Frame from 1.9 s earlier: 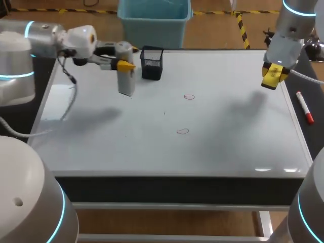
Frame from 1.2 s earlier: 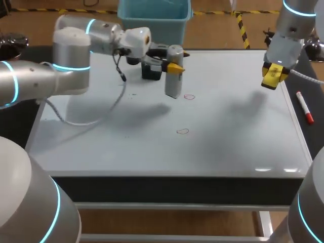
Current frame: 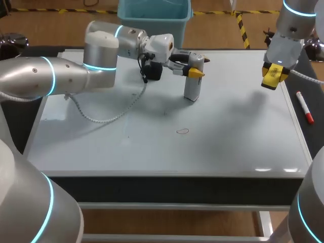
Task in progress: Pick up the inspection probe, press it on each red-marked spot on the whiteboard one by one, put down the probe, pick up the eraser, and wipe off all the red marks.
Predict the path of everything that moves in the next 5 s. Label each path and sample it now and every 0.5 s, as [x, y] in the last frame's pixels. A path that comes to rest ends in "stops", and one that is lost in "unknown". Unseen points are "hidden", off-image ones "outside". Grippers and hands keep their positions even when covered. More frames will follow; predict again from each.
grey inspection probe: [194, 77] [194, 77] [193, 77] [192, 72] [167, 61] [129, 64] [92, 68] [89, 70] stops
yellow whiteboard eraser: [272, 76] [272, 76] [272, 76] [272, 76] [272, 76] [272, 76] [272, 76] [272, 76] [237, 88] [219, 90] [201, 92]
robot's left gripper: [204, 65] [204, 66] [203, 66] [201, 61] [174, 49] [131, 50] [97, 55] [94, 57] stops
robot's right gripper: [274, 77] [274, 77] [274, 77] [274, 77] [274, 77] [274, 77] [274, 77] [274, 77] [237, 88] [199, 103] [186, 96]

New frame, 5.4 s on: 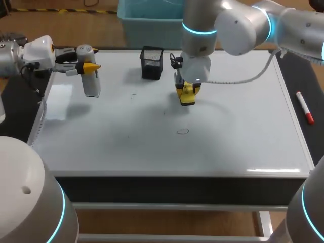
yellow whiteboard eraser: [187, 93] [188, 94] [189, 96] [195, 95] [215, 94] [232, 82] [228, 77] [202, 83] [188, 90] [186, 94] [189, 95]
robot's right gripper: [188, 93] [189, 94] [189, 96] [195, 96] [215, 94] [230, 84] [234, 76] [200, 81] [185, 91] [186, 94] [188, 96]

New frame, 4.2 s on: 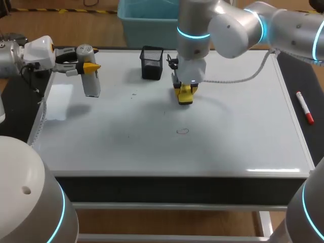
grey inspection probe: [89, 70] [89, 70] [89, 70] [89, 70] [89, 70] [89, 70] [89, 70] [94, 70] [132, 87] [153, 96] [174, 105]
yellow whiteboard eraser: [185, 92] [186, 95] [191, 95] [201, 94] [221, 78] [240, 71] [259, 68] stops
robot's left gripper: [94, 57] [94, 57] [94, 57] [94, 57] [94, 57] [94, 57] [94, 57] [99, 57] [139, 74] [177, 90] [190, 95]
robot's right gripper: [185, 92] [187, 95] [191, 95] [202, 95] [219, 78] [250, 69] [259, 69] stops

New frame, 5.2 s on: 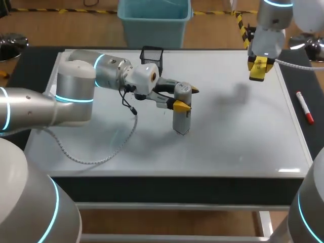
grey inspection probe: [182, 108] [184, 110] [184, 110] [183, 110] [173, 100] [140, 78] [112, 69] [105, 69] [99, 69] stops
yellow whiteboard eraser: [259, 68] [259, 68] [259, 68] [259, 68] [259, 68] [259, 68] [258, 69] [256, 70] [247, 77] [211, 105] [185, 125]
robot's left gripper: [192, 97] [194, 99] [192, 100] [192, 99] [189, 90] [144, 63] [111, 55] [104, 56] stops
robot's right gripper: [259, 69] [259, 69] [259, 69] [259, 69] [259, 69] [259, 69] [259, 69] [259, 69] [245, 77] [208, 108] [184, 128]

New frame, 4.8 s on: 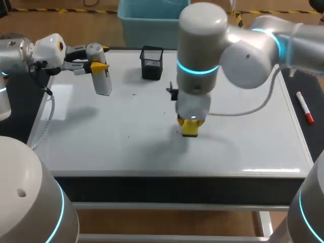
yellow whiteboard eraser: [191, 123] [176, 128] [177, 130] [186, 129] [199, 128] [211, 110] [217, 106] [220, 92] [221, 76] [218, 65] [216, 64]
robot's right gripper: [191, 124] [176, 128] [176, 131] [187, 130] [200, 128] [212, 112] [217, 107] [221, 97] [223, 76] [219, 65] [217, 64]

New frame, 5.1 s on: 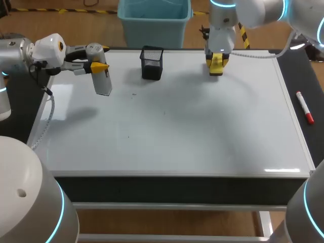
grey inspection probe: [99, 69] [99, 69] [99, 69] [99, 69] [99, 69] [99, 69] [99, 69] [104, 62] [114, 43] [126, 38] [138, 33]
robot's left gripper: [104, 56] [104, 56] [104, 56] [104, 56] [104, 56] [104, 56] [104, 56] [107, 53] [120, 27] [139, 12] [152, 12]
robot's right gripper: [217, 65] [214, 68] [214, 70] [219, 64] [235, 50] [244, 38] [251, 33] stops

